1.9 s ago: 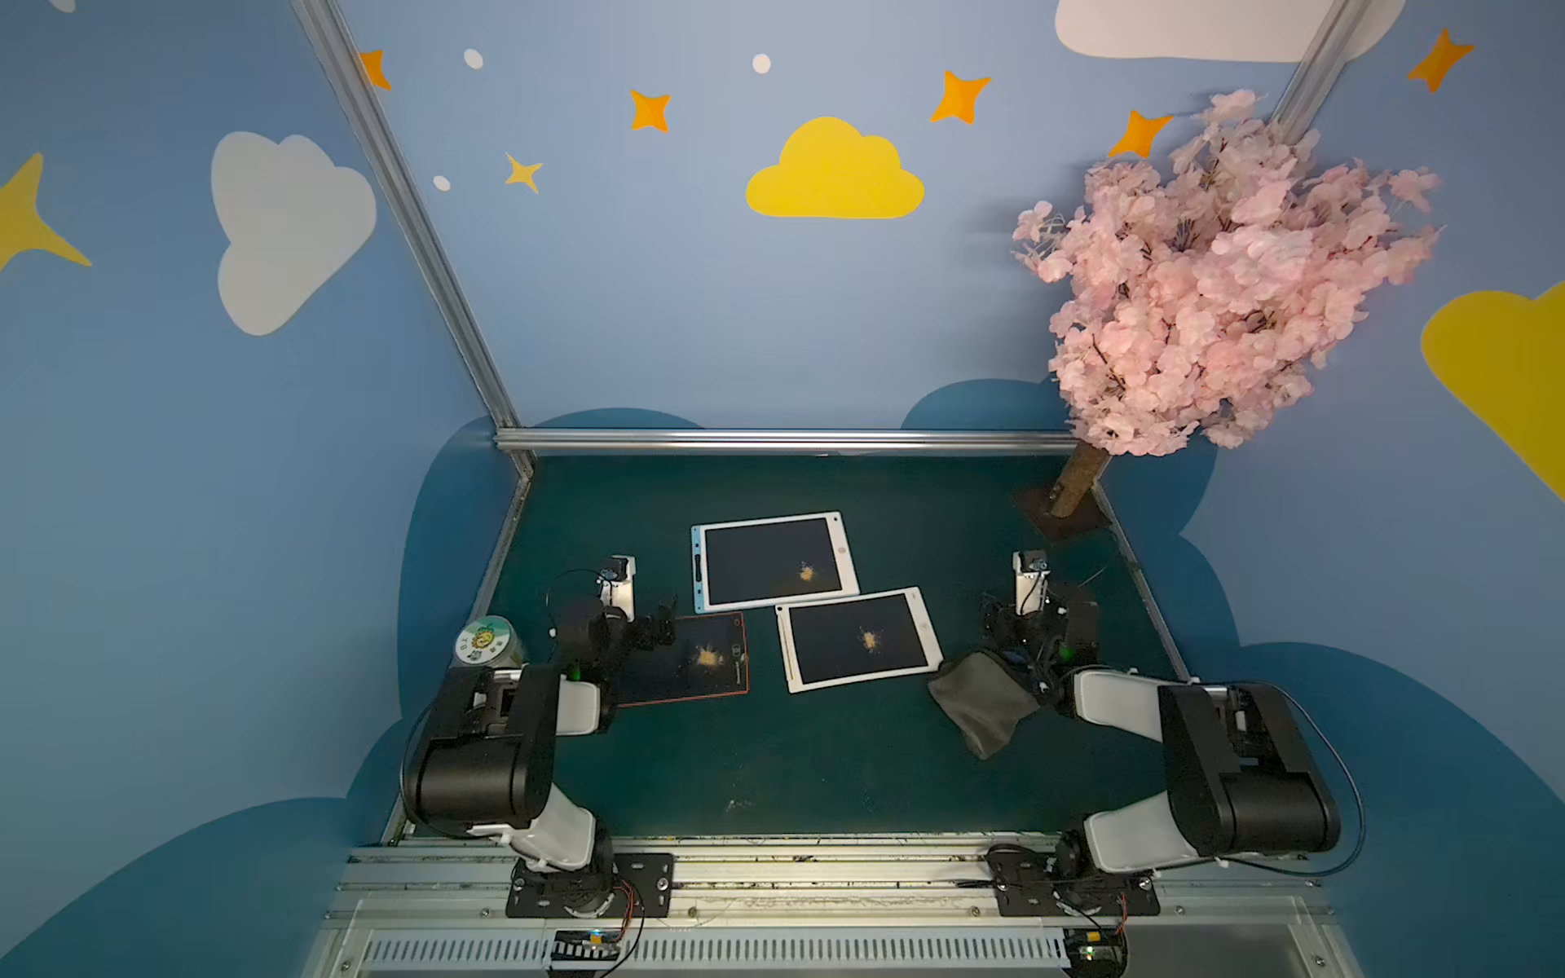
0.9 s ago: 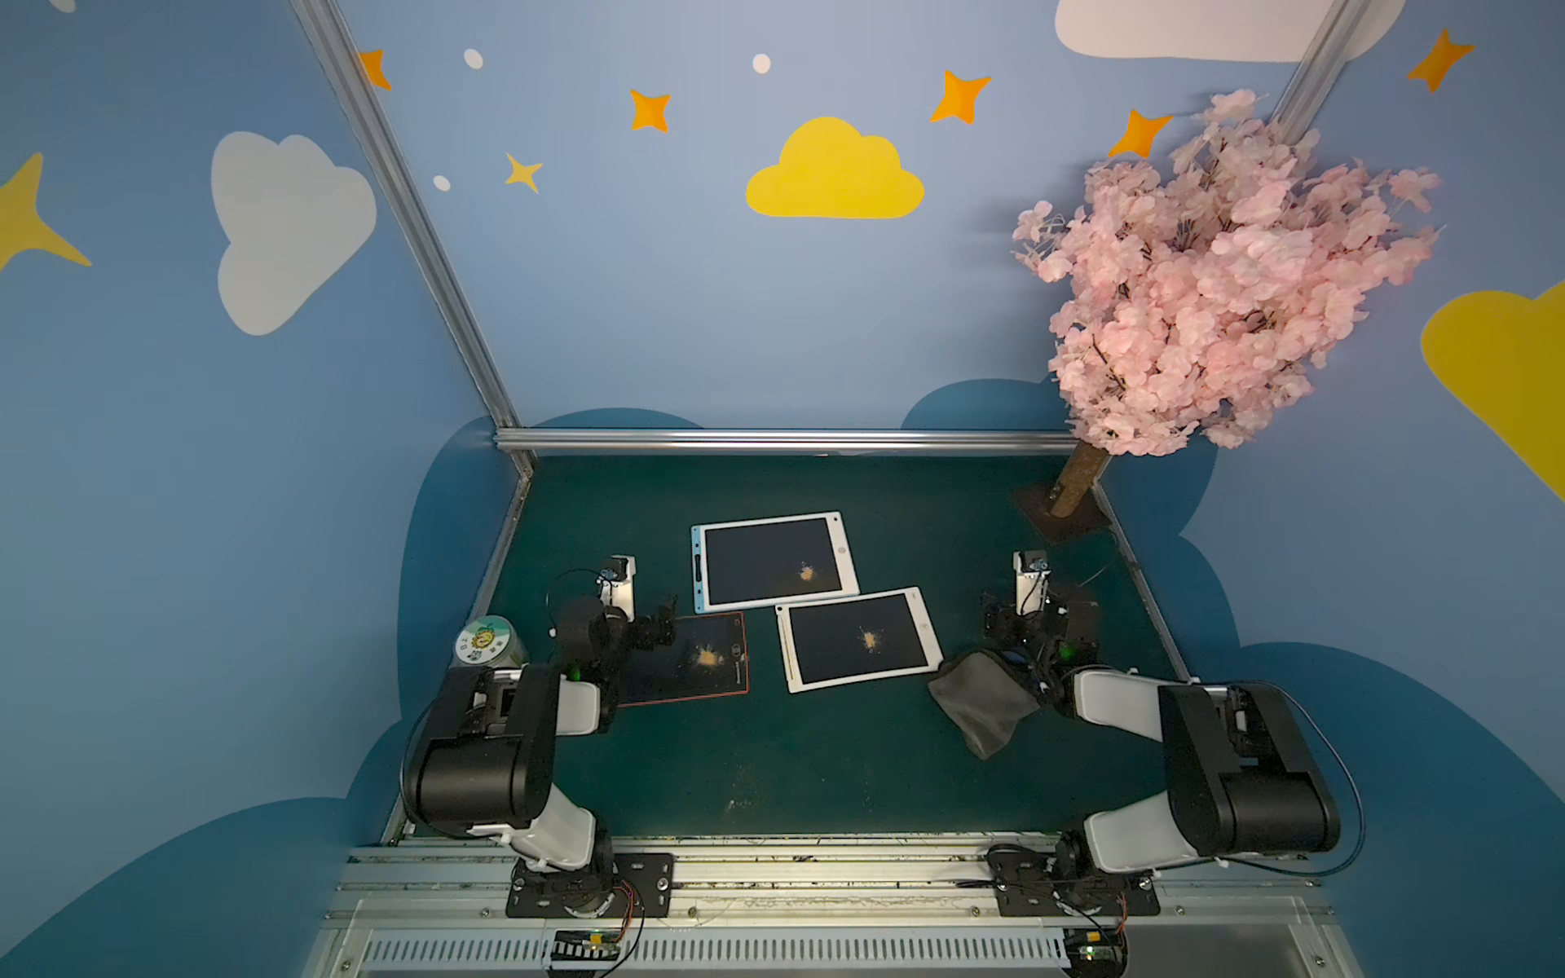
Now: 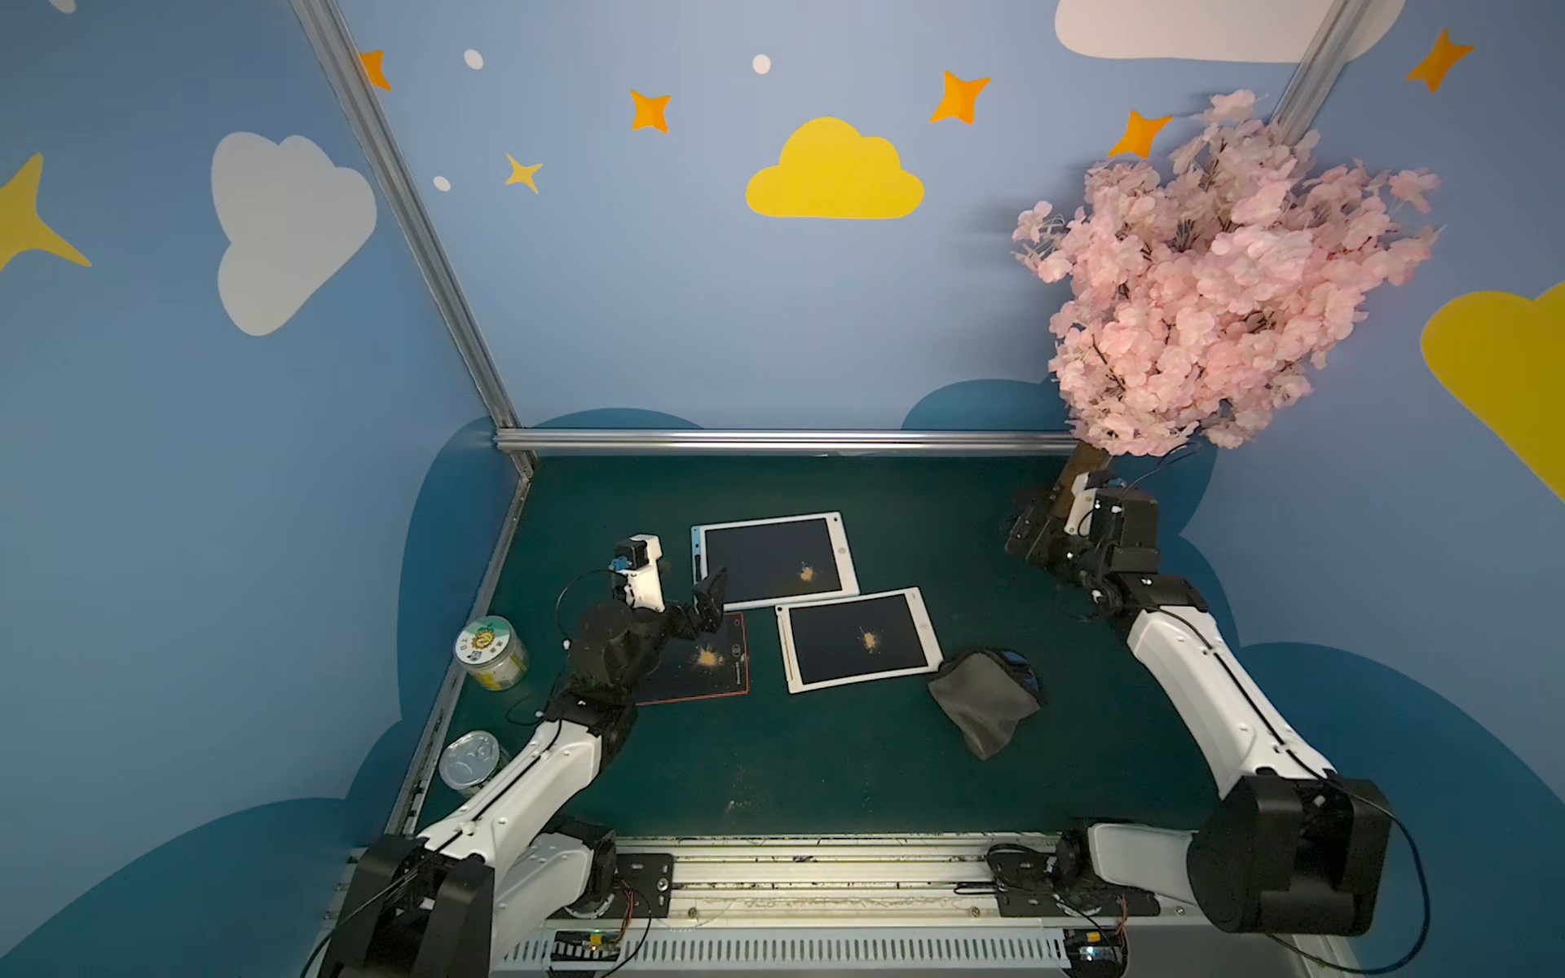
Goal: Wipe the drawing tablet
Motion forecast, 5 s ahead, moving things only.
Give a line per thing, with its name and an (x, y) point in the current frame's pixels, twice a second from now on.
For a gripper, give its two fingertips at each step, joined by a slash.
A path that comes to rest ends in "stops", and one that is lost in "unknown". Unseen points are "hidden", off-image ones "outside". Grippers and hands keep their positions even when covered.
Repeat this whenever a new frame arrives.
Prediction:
gray cloth: (985, 699) (985, 699) (985, 699) (985, 699) (984, 701) (995, 687) (969, 626) (970, 616) (978, 642) (973, 667) (959, 666)
left gripper: (724, 575)/(719, 619) (739, 594)/(736, 636) (765, 577)/(758, 609) (782, 599)/(773, 626) (763, 596)/(755, 626) (758, 594)/(751, 626) (793, 596)/(786, 622) (812, 614)/(803, 634) (816, 630)/(806, 647) stops
right gripper: (1015, 511)/(1008, 548) (985, 619)/(981, 658) (976, 660)/(971, 697) (959, 665)/(983, 702) (974, 683)/(986, 700) (990, 675)/(998, 685) (959, 610)/(963, 620) (961, 603)/(966, 611) (973, 633)/(980, 639) (967, 659)/(975, 665) (952, 656)/(958, 664)

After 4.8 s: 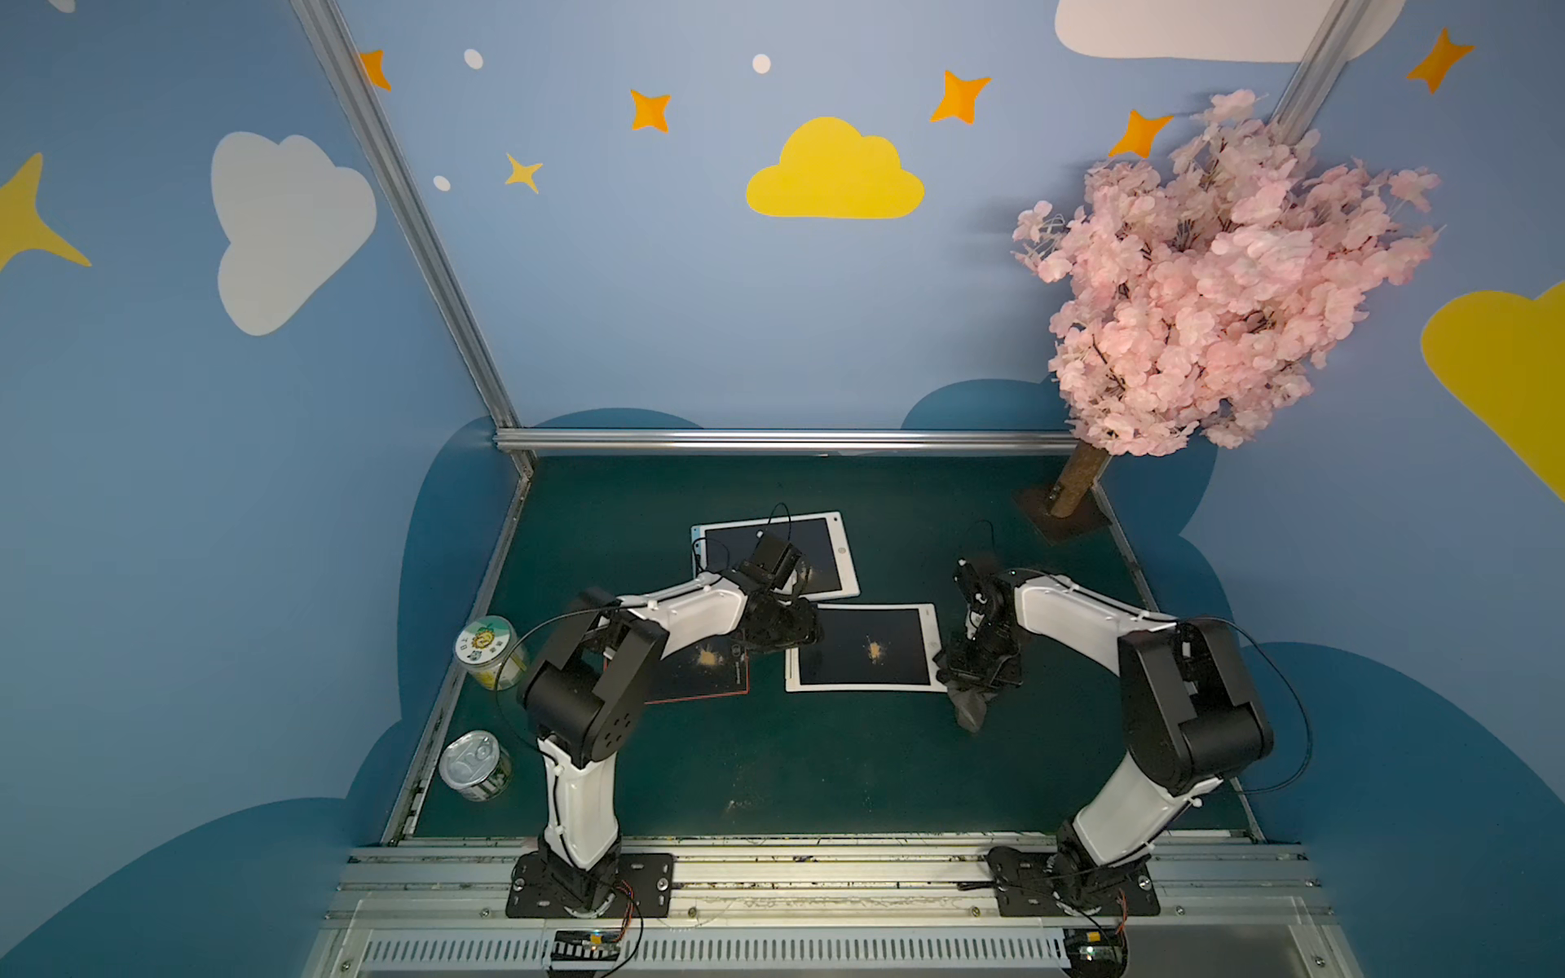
gray cloth: (973, 682) (939, 641) (909, 640) (880, 647) (851, 655) (881, 659) (915, 663) (946, 669) (977, 676) (1030, 689) (1015, 660)
right gripper: (966, 672)/(973, 680) (931, 632)/(935, 641) (902, 630)/(905, 639) (874, 638)/(878, 646) (846, 645)/(851, 653) (876, 649)/(881, 656) (910, 653)/(915, 660) (941, 659)/(946, 667) (972, 666)/(977, 673) (1027, 676)/(1034, 681) (1012, 644)/(1021, 654)

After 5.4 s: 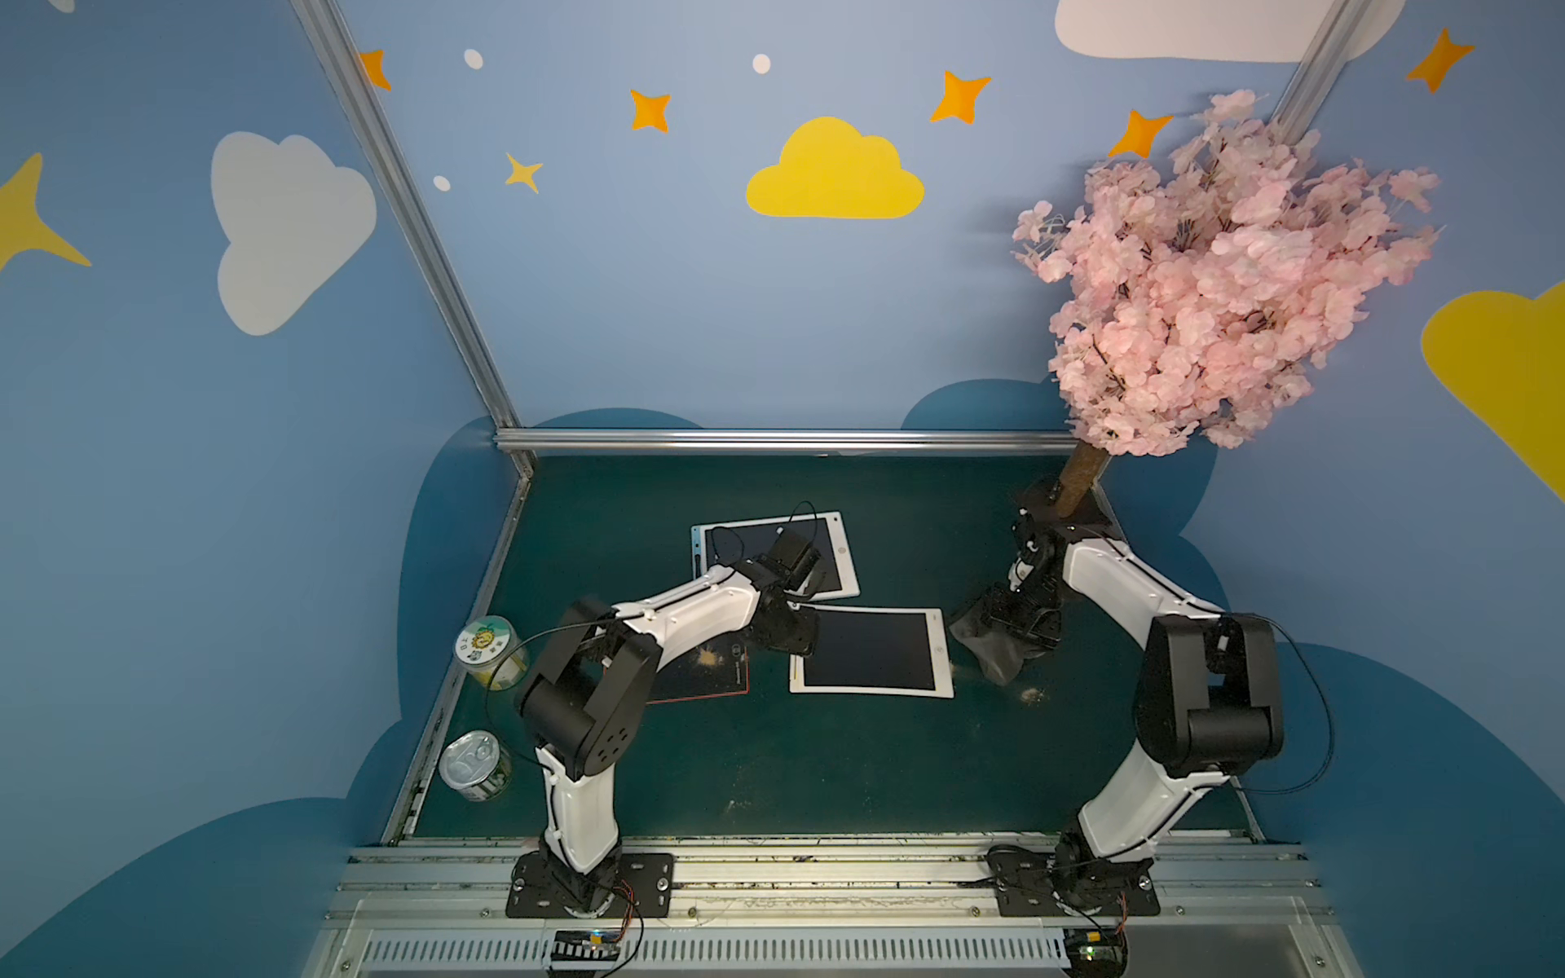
gray cloth: (995, 641) (969, 645) (981, 653) (1002, 663) (1022, 672) stops
right gripper: (993, 616)/(1008, 638) (956, 612)/(969, 638) (974, 602)/(980, 632) (1009, 590)/(1006, 624) (1044, 577)/(1032, 616) (963, 604)/(966, 636) (932, 633)/(946, 655) stops

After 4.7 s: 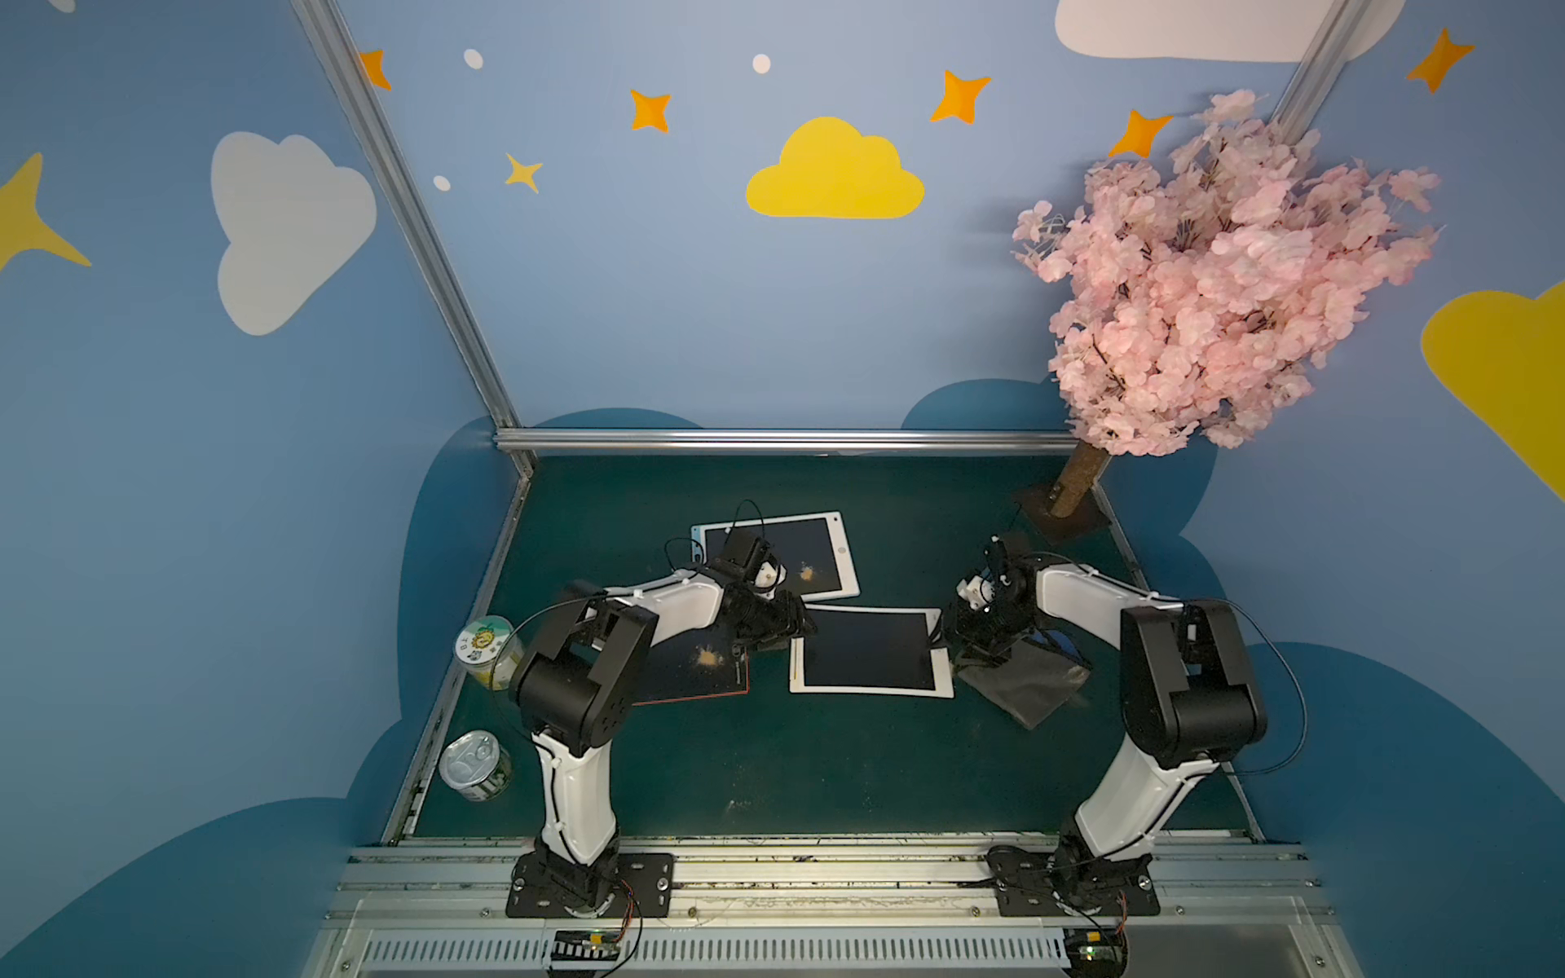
white drawing tablet: (871, 650) (871, 649) (871, 646) (874, 638) (875, 616) (875, 571) (890, 614) (890, 666) (872, 705) (864, 716) (863, 719)
left gripper: (814, 619)/(807, 638) (821, 623)/(811, 638) (826, 624)/(814, 637) (822, 616)/(814, 628) (825, 595)/(819, 607) (838, 556)/(829, 566) (850, 612)/(848, 622) (850, 666)/(847, 675) (840, 705)/(835, 714) (834, 717)/(829, 726) (831, 721)/(826, 729)
right gripper: (929, 638)/(946, 658) (929, 637)/(946, 656) (930, 636)/(946, 655) (931, 636)/(946, 655) (948, 625)/(958, 647) (987, 597)/(987, 627) (1004, 610)/(1011, 644) (995, 630)/(1024, 668) (986, 645)/(1029, 681) (983, 649)/(1026, 680) (987, 652)/(1018, 672)

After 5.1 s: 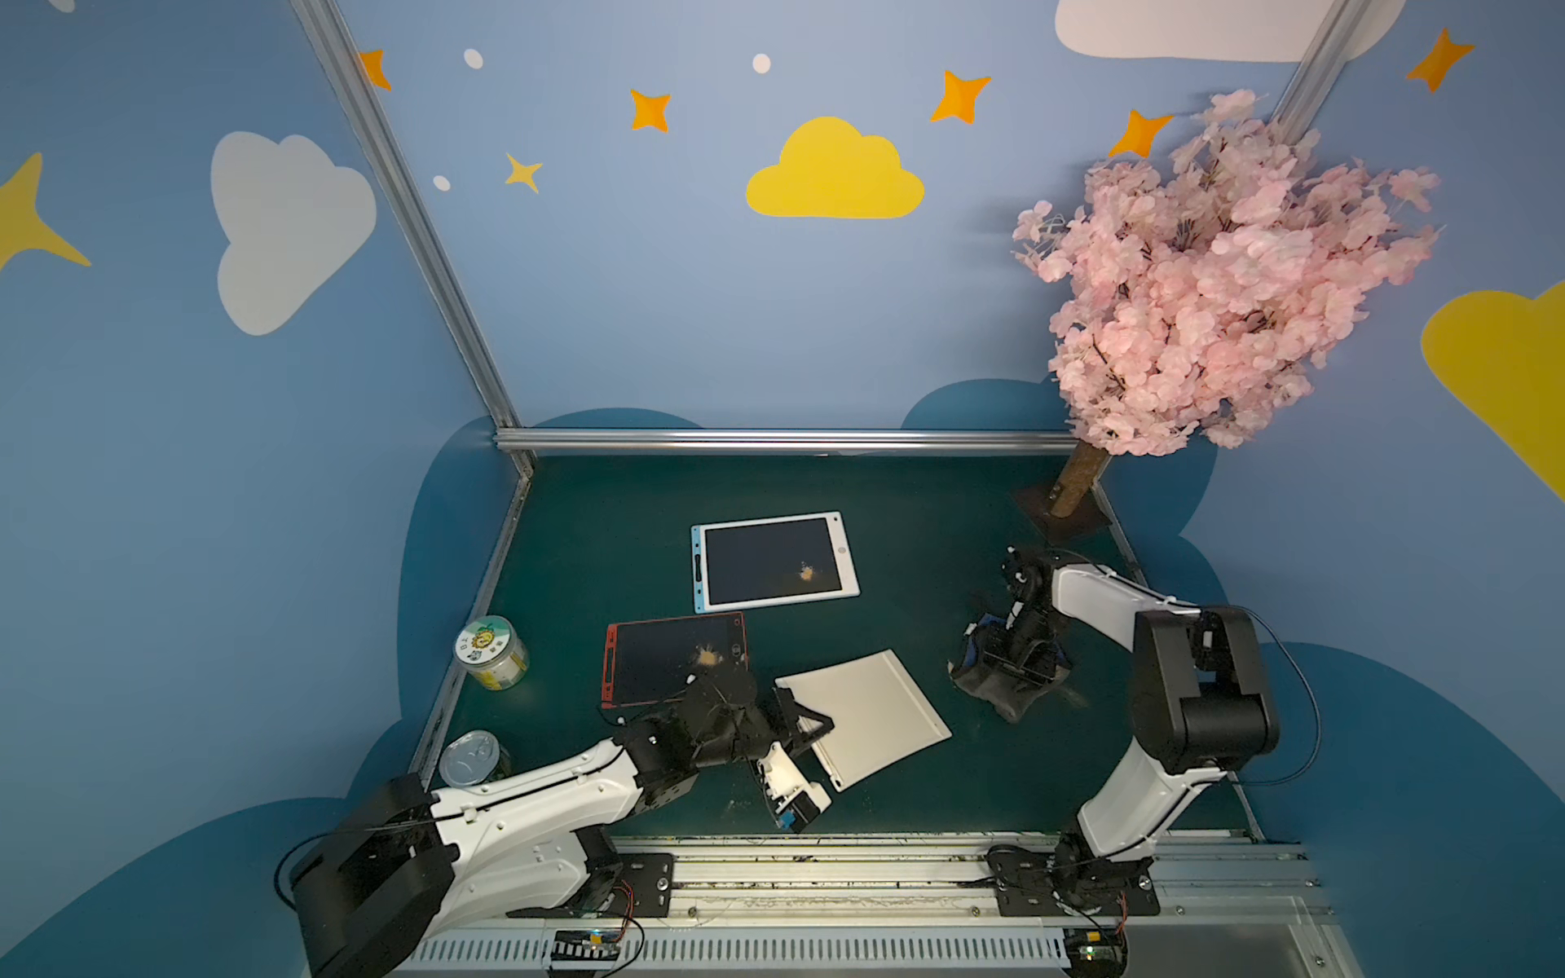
gray cloth: (1010, 667) (1003, 611) (1029, 643) (997, 634) (924, 653) (921, 678) (889, 705) (860, 726) (889, 738) (892, 750) (863, 739)
right gripper: (993, 653)/(1015, 667) (1003, 609)/(1008, 616) (1017, 628)/(1022, 636) (991, 625)/(996, 632) (923, 658)/(931, 662) (919, 683)/(926, 682) (887, 709)/(894, 709) (861, 727)/(868, 729) (887, 740)/(895, 741) (889, 751)/(896, 752) (862, 739)/(869, 741)

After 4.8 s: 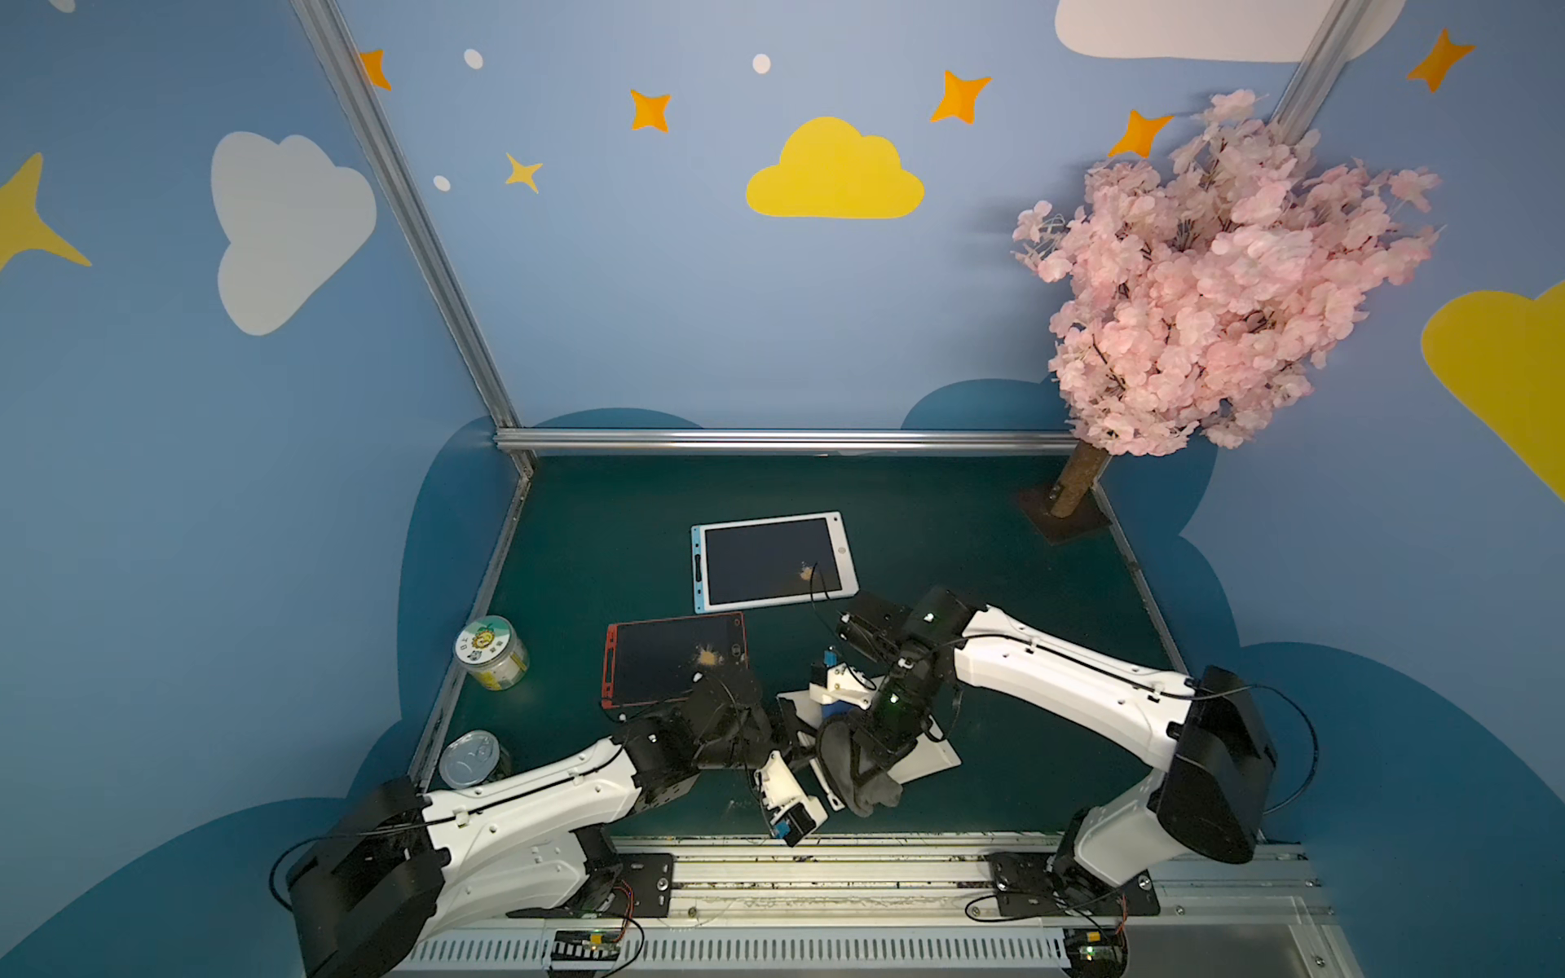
white drawing tablet: (868, 746) (866, 742) (864, 739) (865, 742) (852, 732) (843, 648) (797, 555) (672, 501) (639, 492) (627, 505) (633, 531)
gray cloth: (861, 756) (865, 713) (870, 671) (835, 688) (887, 685) (959, 622) (979, 621) (976, 626) (971, 623) stops
left gripper: (831, 743)/(826, 751) (831, 740)/(826, 747) (831, 737)/(826, 744) (833, 742)/(828, 749) (824, 732)/(819, 739) (814, 658)/(811, 667) (762, 571)/(765, 581) (650, 518)/(655, 526) (602, 489)/(600, 498) (586, 480)/(580, 490) (601, 495)/(593, 505)
right gripper: (861, 756)/(868, 758) (864, 714)/(871, 716) (867, 673)/(875, 673) (835, 689)/(842, 692) (889, 687)/(896, 689) (958, 622)/(963, 628) (978, 623)/(983, 630) (976, 628)/(981, 636) (971, 624)/(976, 631) stops

